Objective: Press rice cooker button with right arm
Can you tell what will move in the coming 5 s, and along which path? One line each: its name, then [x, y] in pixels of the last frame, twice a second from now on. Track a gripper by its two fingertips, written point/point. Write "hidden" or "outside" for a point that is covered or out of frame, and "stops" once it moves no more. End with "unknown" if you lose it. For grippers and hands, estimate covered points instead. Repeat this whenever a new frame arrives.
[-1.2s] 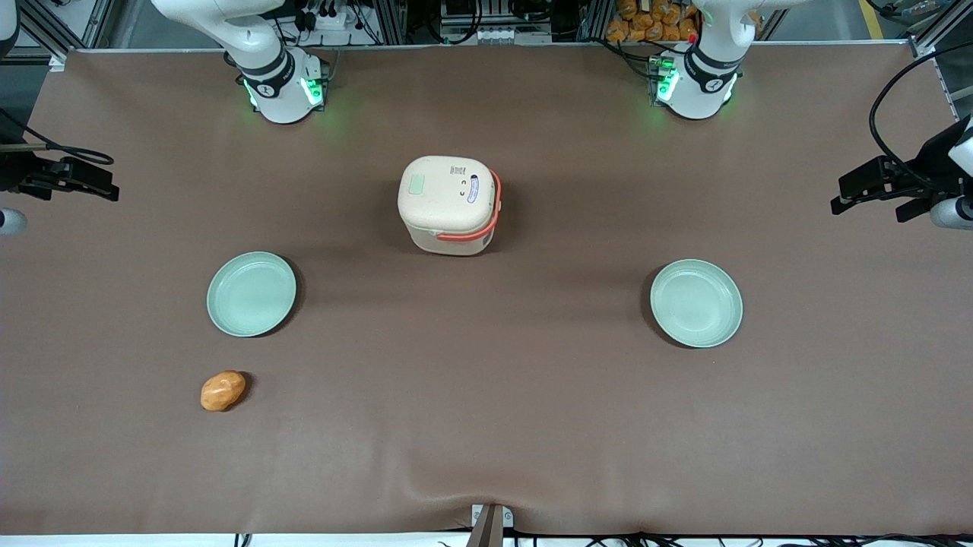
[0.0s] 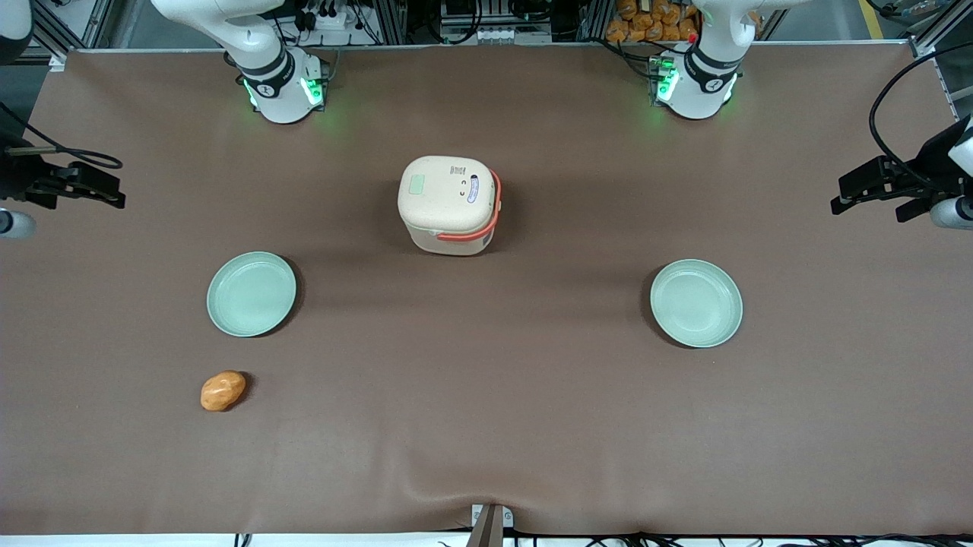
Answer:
gripper: [57, 203]/[120, 202] [145, 194]/[205, 181] [264, 214]/[318, 191] [383, 173]/[399, 168] [398, 151]/[399, 151] [402, 148]/[403, 148] [410, 159]/[410, 159] [407, 167]/[408, 167] [409, 171]/[409, 171] [410, 173]/[410, 173] [413, 178]/[414, 178]

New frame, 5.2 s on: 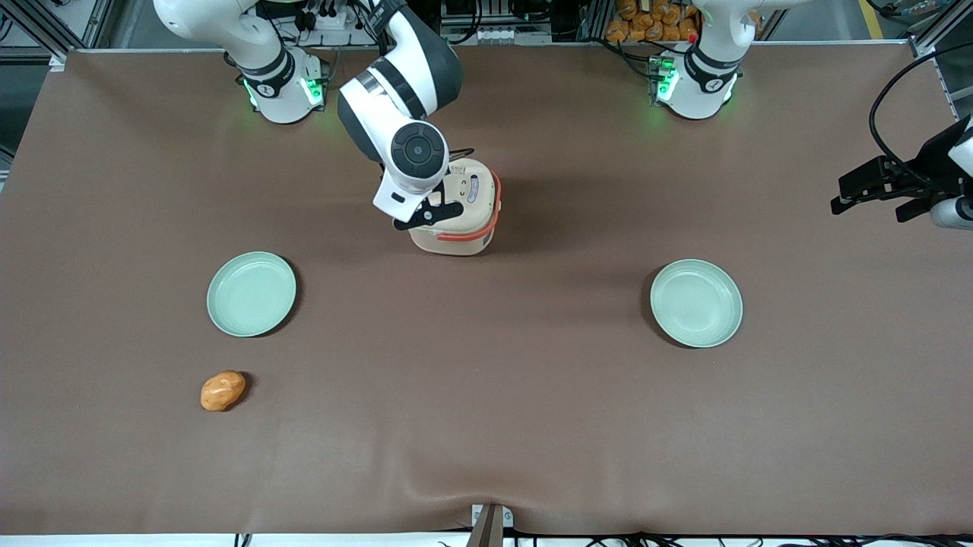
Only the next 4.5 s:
gripper: [415, 179]/[415, 179] [415, 180]/[416, 180] [416, 181]/[420, 180] [391, 188]/[425, 180] [339, 191]/[391, 182] [225, 208]/[277, 209] [106, 208]/[163, 212] [71, 206]/[129, 208] [59, 206]/[120, 207] [59, 206]/[120, 207]

